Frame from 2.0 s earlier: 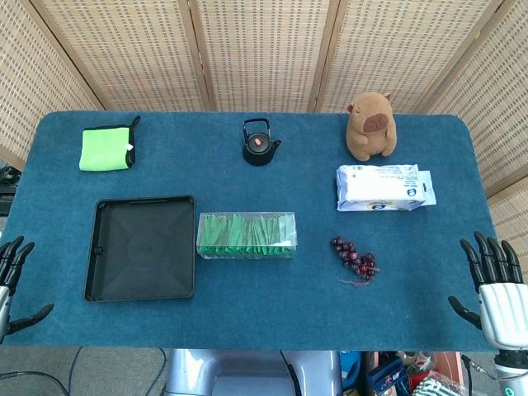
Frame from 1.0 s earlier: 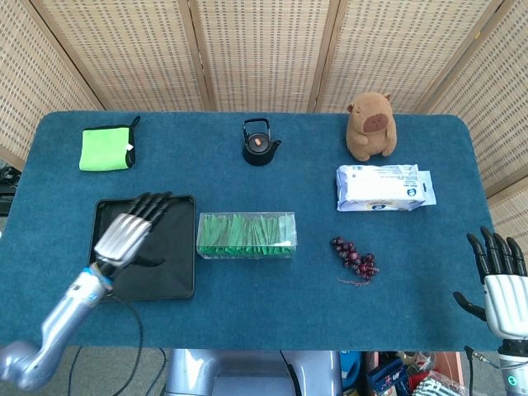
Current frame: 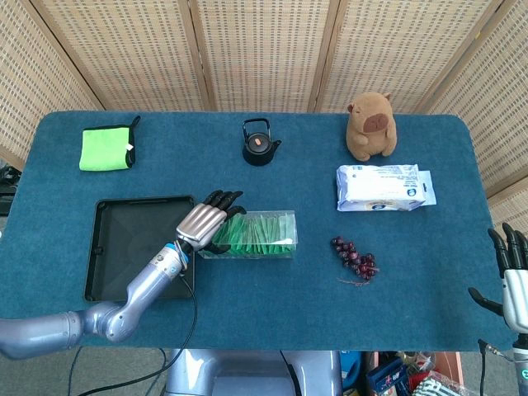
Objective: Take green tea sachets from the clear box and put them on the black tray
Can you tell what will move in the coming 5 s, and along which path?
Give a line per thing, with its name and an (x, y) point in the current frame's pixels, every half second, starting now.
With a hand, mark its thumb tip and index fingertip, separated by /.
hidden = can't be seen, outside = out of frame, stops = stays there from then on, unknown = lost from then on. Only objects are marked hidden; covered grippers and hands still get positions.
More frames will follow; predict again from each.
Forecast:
clear box lid: (248, 229) (248, 221) (248, 203) (248, 202) (248, 204) (247, 200) (245, 195) stops
left robot hand: (229, 247)/(245, 213) (230, 229)/(244, 204) (219, 199)/(229, 174) (213, 200)/(220, 185) (209, 202)/(214, 192) (207, 201)/(211, 195) (206, 197)/(212, 182) (209, 196)/(219, 148) (221, 218)/(236, 199) (230, 233)/(245, 219) (244, 234)/(258, 223)
right robot hand: (469, 289)/(489, 229) (467, 290)/(485, 231) (466, 290)/(484, 231) (465, 290)/(482, 231) (463, 291)/(479, 231) (461, 291)/(476, 232) (460, 291)/(474, 233) (460, 291)/(474, 233) (460, 292)/(472, 234) (463, 292)/(477, 234) (467, 291)/(483, 232)

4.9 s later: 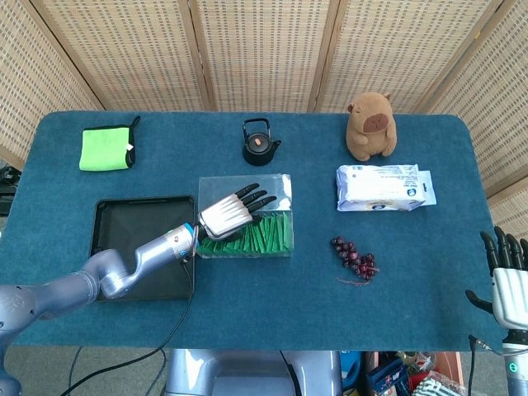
bunch of green tea sachets: (257, 234) (257, 234) (259, 236) (260, 238) (261, 234) (262, 226) (257, 217) (202, 207) (151, 223) (152, 239) (155, 243)
left robot hand: (243, 233)/(257, 223) (244, 236)/(258, 226) (249, 235)/(262, 227) (252, 234)/(262, 227) (251, 229)/(261, 223) (248, 222)/(256, 216) (239, 215)/(244, 208) (181, 210)/(185, 202) (133, 224)/(135, 216) (105, 240)/(107, 188) (64, 264)/(48, 204)
right robot hand: (466, 291)/(482, 232) (469, 290)/(486, 232) (469, 290)/(485, 232) (468, 290)/(485, 232) (467, 291)/(484, 232) (466, 291)/(482, 233) (463, 293)/(478, 235) (456, 297)/(468, 238) (451, 298)/(462, 239) stops

